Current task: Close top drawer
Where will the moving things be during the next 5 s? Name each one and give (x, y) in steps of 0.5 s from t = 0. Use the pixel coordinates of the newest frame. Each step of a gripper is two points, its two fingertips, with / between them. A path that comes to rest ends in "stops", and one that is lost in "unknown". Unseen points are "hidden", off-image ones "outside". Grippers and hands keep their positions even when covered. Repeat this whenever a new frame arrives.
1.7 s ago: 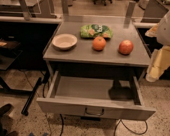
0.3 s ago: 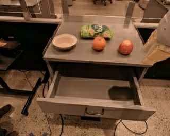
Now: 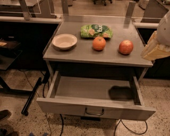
robot gripper: (141, 54)/(142, 57) (145, 60)/(146, 63) (155, 74)/(156, 78) (162, 87)/(164, 90) (162, 91)/(164, 95) (158, 112)/(160, 116) (154, 120)/(156, 124) (148, 121)/(149, 125) (139, 119)/(140, 123) (133, 117)/(133, 121) (130, 114)/(130, 118)

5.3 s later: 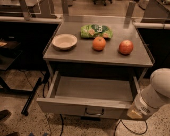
grey top drawer: (96, 95) (96, 91) (96, 90) (96, 90) (96, 88) (96, 85) (96, 83) stops
robot gripper: (128, 112)/(127, 115) (125, 108)/(125, 111) (124, 107)/(124, 110) (124, 107)/(124, 110) (123, 114)/(124, 118) (121, 120)/(124, 123) (122, 116)/(124, 119) (123, 106)/(124, 109) (123, 99)/(123, 102) (122, 94)/(122, 97) (123, 91)/(122, 94)

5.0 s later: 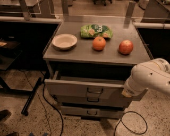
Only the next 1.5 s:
robot gripper: (123, 91)/(122, 94) (123, 89)/(122, 92) (122, 88)/(122, 91) (120, 94)/(121, 97)

